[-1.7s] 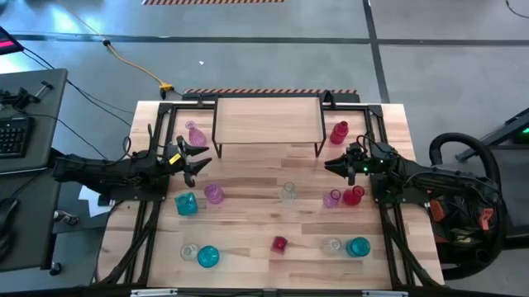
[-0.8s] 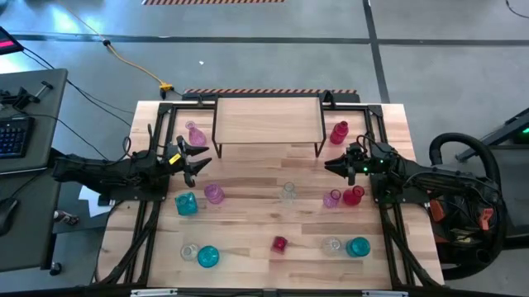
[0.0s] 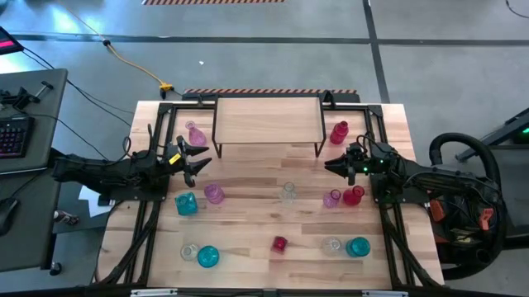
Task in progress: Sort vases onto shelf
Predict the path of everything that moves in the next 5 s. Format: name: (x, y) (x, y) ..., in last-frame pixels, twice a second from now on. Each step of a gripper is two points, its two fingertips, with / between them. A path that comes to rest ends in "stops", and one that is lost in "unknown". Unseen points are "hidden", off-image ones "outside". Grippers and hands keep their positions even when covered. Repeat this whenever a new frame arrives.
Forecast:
robot's left gripper: (210, 150)/(212, 159) (209, 149)/(212, 157) (209, 149)/(211, 158) (205, 151)/(207, 160) (207, 178)/(210, 185) (207, 188)/(210, 196) (211, 189)/(213, 197) (211, 187)/(213, 196) (213, 184)/(215, 193) (214, 184)/(215, 186) (214, 185)/(214, 185)

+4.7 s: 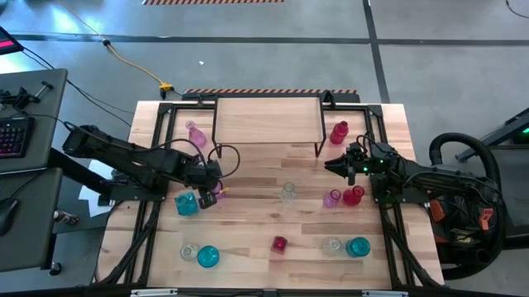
purple ribbed glass vase: (216, 191) (216, 191) (219, 188) (225, 154) (225, 120) (224, 86) (227, 93) (227, 103) stops
robot's left gripper: (214, 184)/(214, 185) (213, 185)/(213, 185) (214, 178)/(214, 179) (217, 148)/(217, 148) (212, 110)/(212, 110) (214, 85)/(214, 85) (219, 90)/(220, 91) (221, 97)/(221, 97) stops

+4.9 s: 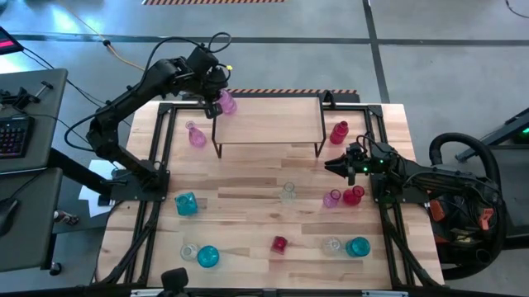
robot's left gripper: (220, 94)/(221, 96) (221, 93)/(222, 94) (225, 92)/(225, 94) (224, 89)/(225, 93) (224, 86)/(226, 91) (229, 86)/(231, 91) (241, 102)/(242, 106) (252, 117)/(252, 122) (256, 123)/(256, 128) stops
robot's right gripper: (325, 167)/(325, 164) (325, 167)/(325, 164) (325, 167)/(325, 164) (325, 167)/(325, 164) (325, 167)/(325, 164) (325, 167)/(325, 164) (325, 167)/(325, 164) (325, 163)/(325, 160) (325, 157)/(325, 157) (334, 144)/(331, 144) (319, 138)/(319, 137)

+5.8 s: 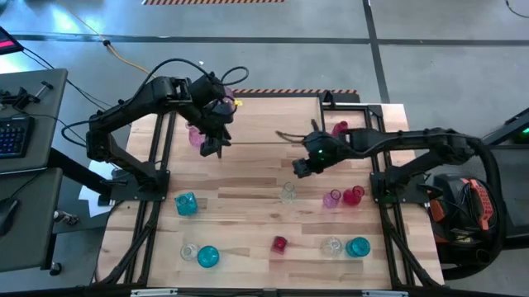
clear faceted glass vase: (288, 193) (288, 193) (288, 193) (285, 191) (282, 189) (285, 176) (295, 145) (306, 115) (308, 106) stops
robot's left gripper: (229, 140)/(229, 145) (217, 143)/(217, 148) (215, 142)/(214, 147) (215, 141)/(215, 147) (215, 141)/(215, 146) (217, 140)/(216, 145) (217, 140)/(216, 145) (218, 140)/(218, 145) (222, 139)/(221, 144) stops
robot's right gripper: (294, 174)/(298, 173) (290, 188)/(295, 186) (290, 185)/(295, 184) (289, 187)/(293, 186) (290, 186)/(290, 186) (286, 169)/(286, 169) (301, 118)/(301, 118) (319, 92)/(319, 92) (312, 97)/(312, 97) stops

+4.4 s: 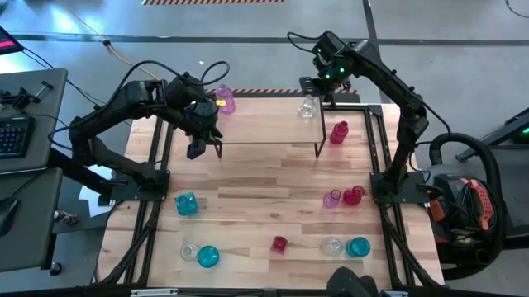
robot's left gripper: (222, 137)/(222, 142) (222, 137)/(222, 142) (222, 137)/(222, 142) (222, 137)/(222, 142) (222, 137)/(222, 142) (222, 137)/(222, 142) (217, 140)/(217, 145) (210, 148)/(210, 153) stops
robot's right gripper: (312, 96)/(312, 96) (310, 94)/(311, 94) (311, 93)/(312, 93) (310, 93)/(313, 93) (312, 90)/(314, 89) (312, 88)/(315, 87) (317, 88)/(320, 87) (308, 101)/(311, 100) (327, 88)/(330, 86) (344, 77)/(347, 76) (355, 67)/(361, 65)

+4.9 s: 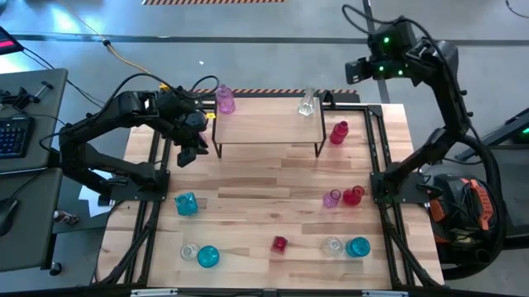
red cylindrical glass vase: (339, 133) (339, 133) (339, 133) (339, 133) (339, 133) (340, 134) (341, 134) (346, 132) (337, 130) (317, 131) (295, 126)
robot's right gripper: (354, 68)/(359, 66) (366, 89)/(371, 88) (355, 121)/(360, 121) (345, 125)/(350, 125) (343, 124)/(348, 125) (344, 126)/(346, 126) (345, 127)/(346, 127) (352, 126)/(352, 126) (358, 116)/(358, 116) (336, 120)/(336, 120) (302, 118)/(302, 118)

